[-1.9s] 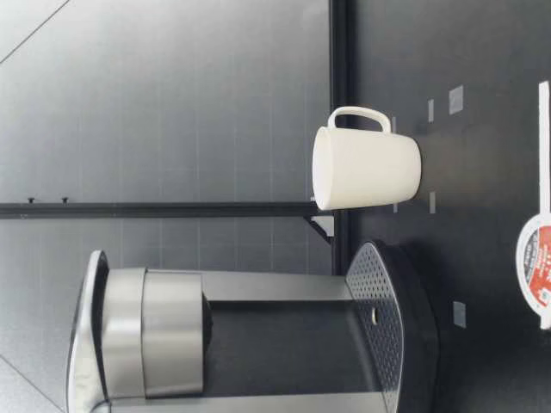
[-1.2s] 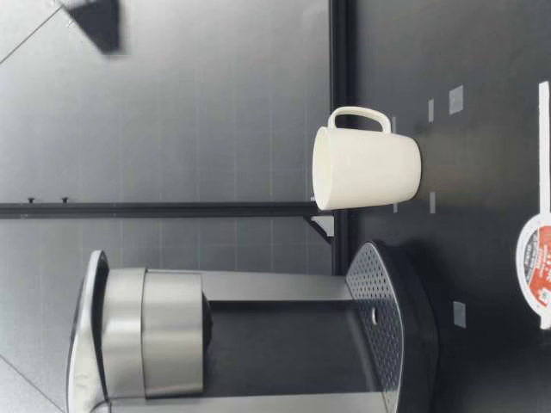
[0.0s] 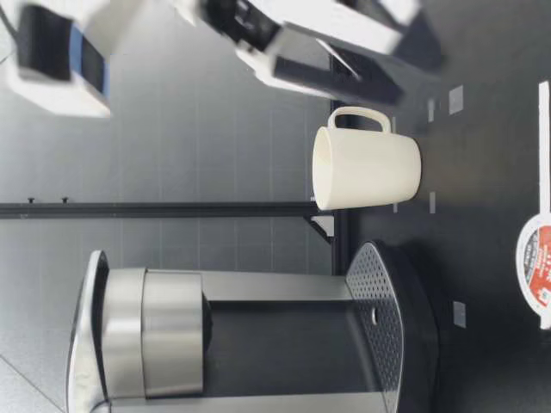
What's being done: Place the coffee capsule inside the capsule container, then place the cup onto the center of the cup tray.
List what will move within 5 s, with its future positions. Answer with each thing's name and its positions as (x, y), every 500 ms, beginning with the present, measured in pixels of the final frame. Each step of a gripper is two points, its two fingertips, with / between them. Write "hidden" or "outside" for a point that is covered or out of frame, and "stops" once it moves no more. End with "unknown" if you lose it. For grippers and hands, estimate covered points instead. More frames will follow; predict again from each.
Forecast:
white coffee capsule: (541, 263) (541, 263) (541, 263) (541, 263) (537, 261) (527, 254) (517, 247) (474, 203) (257, 152) (225, 93) (205, 64)
right gripper: (439, 64)/(399, 98) (527, 142)/(461, 160) (542, 186)/(502, 206) (549, 225)/(534, 245) (548, 245)/(538, 260) (542, 245)/(519, 256) (535, 246)/(500, 252) (472, 202)/(443, 211) (236, 128)/(222, 130) (205, 71)/(191, 73) (189, 38)/(172, 44)
left gripper: outside outside outside outside outside outside outside (115, 354)/(121, 359) (166, 307)/(169, 312) (109, 286)/(112, 291) (114, 281)/(116, 286)

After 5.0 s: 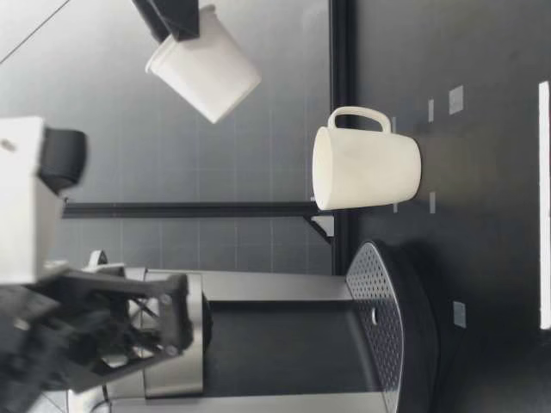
white coffee capsule: (205, 64) (198, 65) (193, 66) (189, 66) (179, 67) (149, 71) (119, 76) (61, 91) (7, 184) (20, 238) (63, 267)
silver coffee machine lid with handle: (105, 334) (105, 334) (96, 335) (81, 337) (67, 340) (56, 344) (45, 348) (36, 351) stops
right gripper: (189, 38)/(172, 44) (181, 38)/(164, 43) (176, 39)/(159, 42) (172, 39)/(155, 41) (163, 39)/(147, 41) (131, 42)/(118, 43) (100, 44)/(90, 45) (38, 59)/(34, 59) (1, 150)/(0, 145) (6, 236)/(4, 223) (48, 275)/(46, 260)
left gripper: (114, 281)/(116, 286) (110, 290)/(111, 295) (90, 300)/(92, 305) (60, 309)/(62, 314) (36, 317)/(39, 322) outside outside outside outside outside outside

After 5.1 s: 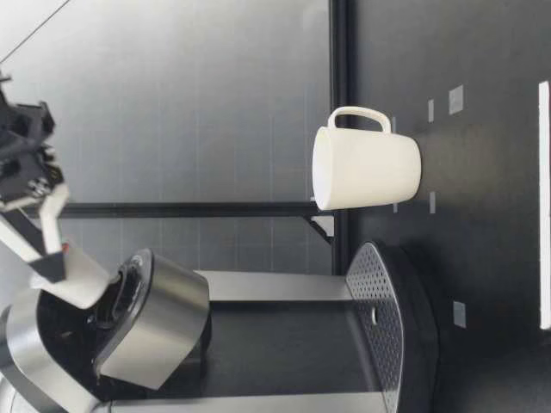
white coffee capsule: (72, 272) (92, 285) (105, 293) (117, 299) (117, 299) (117, 299) (119, 304) (121, 307) hidden hidden hidden
silver coffee machine lid with handle: (36, 351) (36, 351) (36, 351) (36, 351) (36, 351) (36, 351) (45, 348) (58, 344) (79, 338) (92, 334) (103, 334)
right gripper: (59, 281)/(56, 266) (84, 293)/(81, 279) (100, 305)/(95, 289) (92, 310)/(89, 285) (33, 267)/(33, 249) outside outside outside outside outside outside
left gripper: outside outside outside outside outside outside outside outside (11, 349)/(16, 352) (31, 331)/(36, 333) (30, 305)/(36, 308)

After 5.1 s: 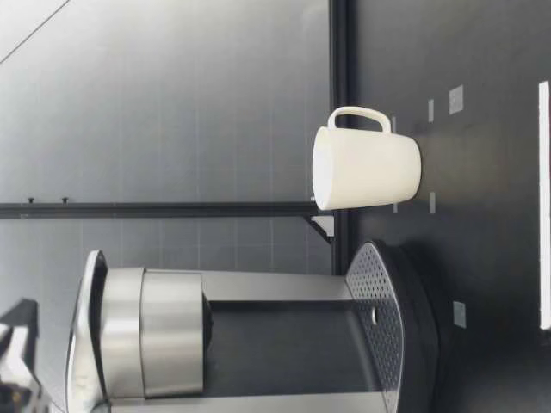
cream mug: (365, 164) (365, 164) (365, 164) (365, 164) (365, 164) (365, 164) (365, 164) (361, 169) (340, 194) (319, 219) (322, 262)
right gripper: outside (48, 113)/(43, 115) (126, 91)/(120, 98) (198, 90)/(192, 102) (278, 101)/(268, 116) (317, 110)/(306, 121) (342, 115)/(334, 123) (357, 125)/(352, 129) (337, 150)/(332, 153) (316, 175)/(312, 176) (319, 220)/(317, 221)
left gripper: (28, 300)/(34, 303) (14, 316)/(20, 318) (10, 352)/(15, 356) outside outside outside outside (0, 398)/(2, 402) (0, 397)/(2, 401) (0, 397)/(1, 400) (0, 408)/(2, 411)

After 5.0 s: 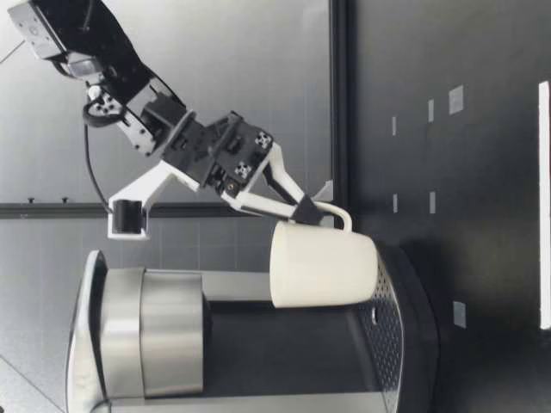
cream mug: (322, 262) (324, 280) (326, 289) (329, 290) stops
right gripper: (319, 220)/(317, 221) (320, 239)/(323, 241) (322, 248)/(328, 249) (321, 237)/(324, 239) (316, 217)/(317, 222) (296, 180)/(294, 185) (254, 125)/(251, 128) (216, 99)/(213, 100) (203, 94)/(199, 95) stops
left gripper: (0, 408)/(2, 411) outside outside outside outside outside (5, 342)/(11, 346) (9, 340)/(14, 344) (32, 334)/(36, 340) (65, 328)/(68, 334) (67, 326)/(70, 331)

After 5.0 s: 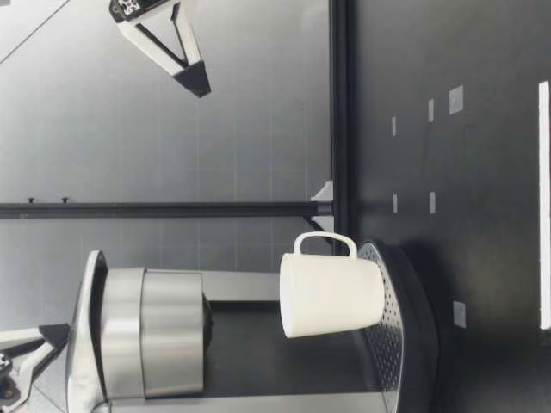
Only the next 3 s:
right gripper: (207, 94)/(202, 96) (206, 94)/(201, 96) (206, 94)/(201, 96) (206, 94)/(202, 96) (206, 96)/(201, 98) (191, 95)/(187, 97) (172, 94)/(167, 96)
left gripper: (67, 326)/(70, 331) (59, 311)/(62, 317) (62, 302)/(66, 308) (69, 303)/(73, 309) (52, 296)/(56, 302) (16, 283)/(20, 287) (2, 274)/(5, 278)

